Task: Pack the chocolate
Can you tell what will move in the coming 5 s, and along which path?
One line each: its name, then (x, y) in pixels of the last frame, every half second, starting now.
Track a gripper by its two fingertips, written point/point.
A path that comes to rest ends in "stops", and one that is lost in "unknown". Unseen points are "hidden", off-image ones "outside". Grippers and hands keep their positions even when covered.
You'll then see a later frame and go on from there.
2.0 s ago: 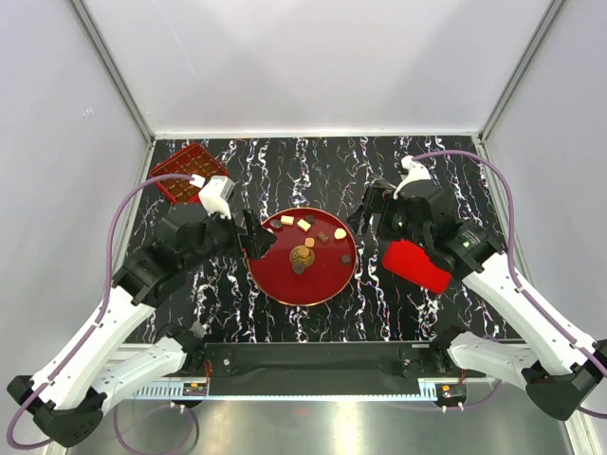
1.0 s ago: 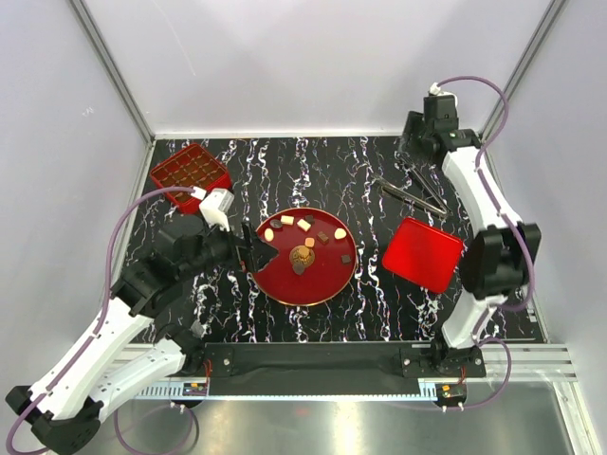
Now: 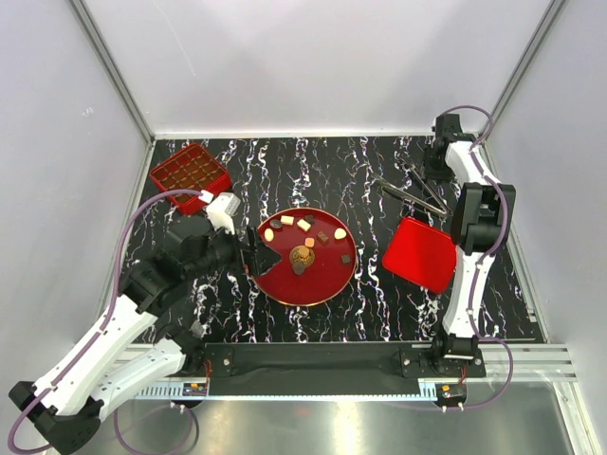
metal tongs: (414, 192) (415, 192) (409, 177) (388, 170) (355, 177) (356, 179) (357, 181) stops
robot's left gripper: (254, 250)/(281, 256) (255, 249)/(282, 255) (247, 242)/(277, 245) (236, 200)/(269, 197) (247, 185)/(279, 184) (261, 185)/(291, 184) (278, 180)/(307, 184) (301, 172)/(330, 183) (330, 178)/(356, 191) (335, 187)/(358, 200) (335, 188)/(356, 199)
robot's right gripper: (428, 182)/(439, 183) (428, 182)/(436, 183) (423, 181)/(423, 181) (392, 174)/(392, 174) (368, 183)/(368, 183) (370, 185)/(370, 185) (364, 188)/(368, 193) (369, 165)/(391, 186) (395, 172)/(418, 193) stops

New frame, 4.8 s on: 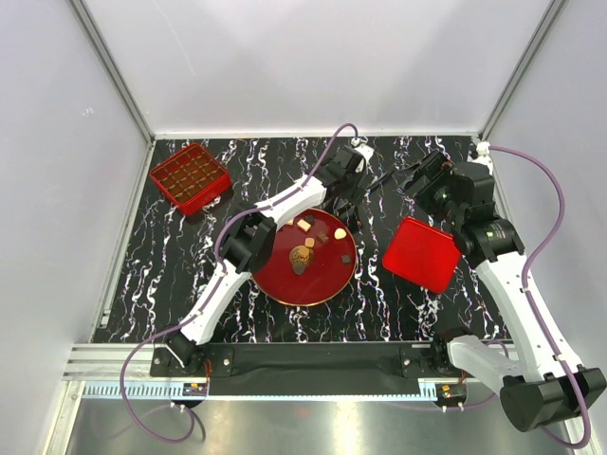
metal tongs: (359, 185) (358, 186) (357, 187) (320, 206) (270, 232) (224, 256) (226, 268) stops
robot's left gripper: (336, 186)/(357, 197) (334, 193)/(352, 204) (336, 196)/(348, 202) (320, 163)/(332, 167) (240, 220)/(252, 221) (211, 259)/(226, 257) (215, 286)/(233, 282) (207, 280)/(238, 268) (201, 266)/(231, 255) (206, 267)/(234, 258) (209, 266)/(232, 259)
robot's right gripper: (397, 174)/(420, 195) (397, 172)/(419, 193) (396, 170)/(418, 190) (395, 173)/(417, 192) (393, 184)/(414, 201) (396, 195)/(417, 212) (393, 206)/(415, 222) (393, 207)/(416, 222) (394, 206)/(417, 220) stops

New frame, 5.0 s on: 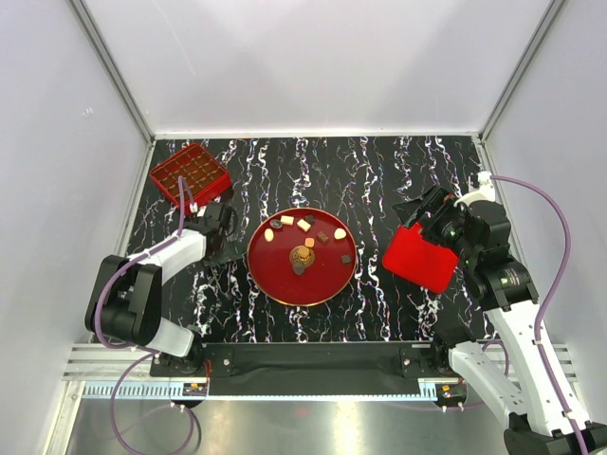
metal tongs: (224, 266) (226, 260) (221, 233) (246, 235) (275, 254) (277, 279) (278, 282) (277, 285) (274, 270) (245, 209) (222, 184)
robot's left gripper: (209, 266)/(232, 259) (214, 264)/(234, 260) (217, 241)/(234, 239) (241, 237)/(256, 238) (267, 257)/(281, 262) (267, 279)/(282, 285) (264, 286)/(280, 292) (266, 290)/(281, 296) (267, 287)/(279, 292) (242, 213)/(255, 214) (192, 171)/(203, 169)
robot's right gripper: (396, 206)/(420, 219) (396, 206)/(420, 219) (393, 213)/(417, 226) (393, 226)/(421, 238) (405, 222)/(434, 235) (407, 225)/(437, 237) (409, 225)/(439, 237) (409, 225)/(439, 237) (412, 228)/(443, 239) (411, 233)/(441, 244) (402, 233)/(430, 243)

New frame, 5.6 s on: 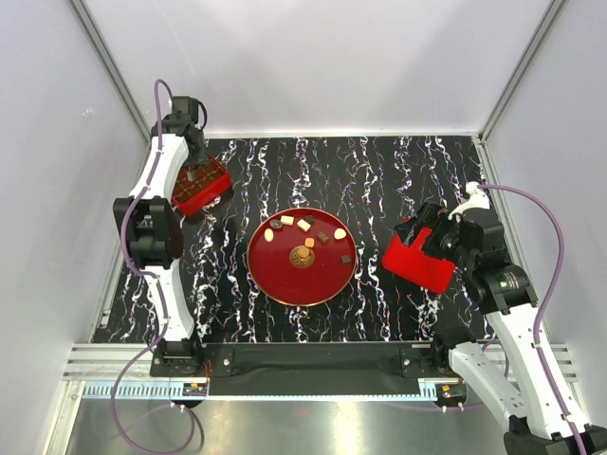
metal tongs: (194, 159) (195, 158) (211, 175) (247, 227) (257, 247) (257, 251) (258, 253) (259, 251) (258, 244) (228, 199) (189, 161)
robot's left gripper: (189, 167)/(200, 165) (183, 163)/(199, 161) (206, 171)/(223, 171) (242, 235)/(258, 238) (245, 253)/(261, 257) (245, 262)/(260, 265) (248, 262)/(263, 265) (249, 263)/(260, 266) (247, 259)/(257, 262) (227, 209)/(237, 209) (174, 165)/(183, 163)
robot's right gripper: (398, 227)/(426, 237) (399, 226)/(428, 235) (403, 228)/(432, 238) (407, 235)/(436, 245) (408, 237)/(437, 247) (408, 237)/(438, 247) (410, 237)/(440, 247) (411, 237)/(441, 247) (411, 237)/(441, 247) (410, 238)/(439, 247) (400, 236)/(427, 245)

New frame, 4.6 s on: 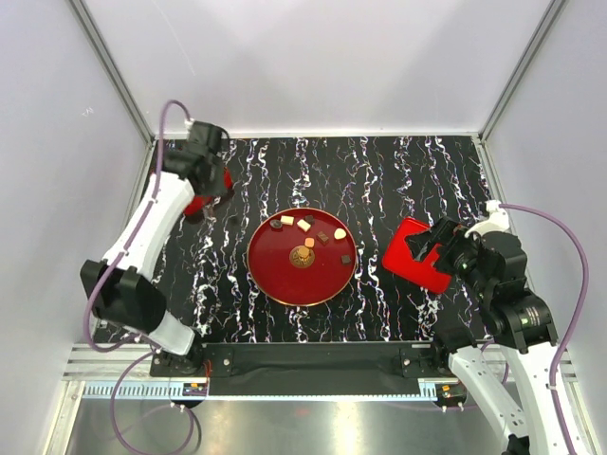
metal tongs: (212, 177) (180, 156) (186, 163) (186, 165) (208, 179) (255, 222) (282, 259) (286, 266) (285, 265) (280, 245) (227, 181)
robot's left gripper: (208, 193)/(217, 193) (174, 162)/(183, 160) (179, 170)/(187, 169) (178, 176)/(190, 173) (198, 177)/(211, 176) (259, 240)/(271, 245) (271, 261)/(285, 267) (276, 267)/(290, 274) (275, 271)/(287, 275) (275, 250)/(285, 254) (223, 182)/(233, 182)
robot's right gripper: (408, 237)/(436, 247) (398, 234)/(426, 243) (396, 231)/(423, 240) (397, 230)/(424, 240) (400, 231)/(428, 241) (403, 236)/(432, 246) (406, 236)/(435, 247) (407, 237)/(437, 248) (408, 237)/(437, 248) (408, 237)/(437, 247) (405, 235)/(433, 245)

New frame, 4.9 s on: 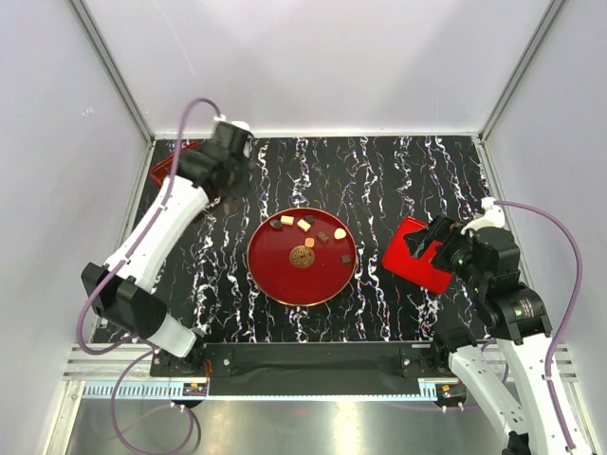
metal tongs: (234, 184) (175, 157) (175, 163) (193, 165) (211, 168) (271, 216) (321, 257) (319, 261) (317, 265) stops
robot's left gripper: (234, 190)/(244, 191) (170, 163)/(179, 161) (169, 174)/(178, 172) (167, 174)/(179, 172) (198, 169)/(212, 167) (274, 233)/(287, 239) (311, 258)/(321, 267) (311, 261)/(321, 270) (305, 267)/(315, 277) stops
robot's right gripper: (406, 236)/(435, 246) (397, 234)/(424, 244) (395, 232)/(422, 242) (395, 232)/(422, 242) (402, 232)/(430, 242) (408, 238)/(437, 248) (415, 236)/(445, 247) (418, 240)/(448, 251) (420, 239)/(450, 250) stops

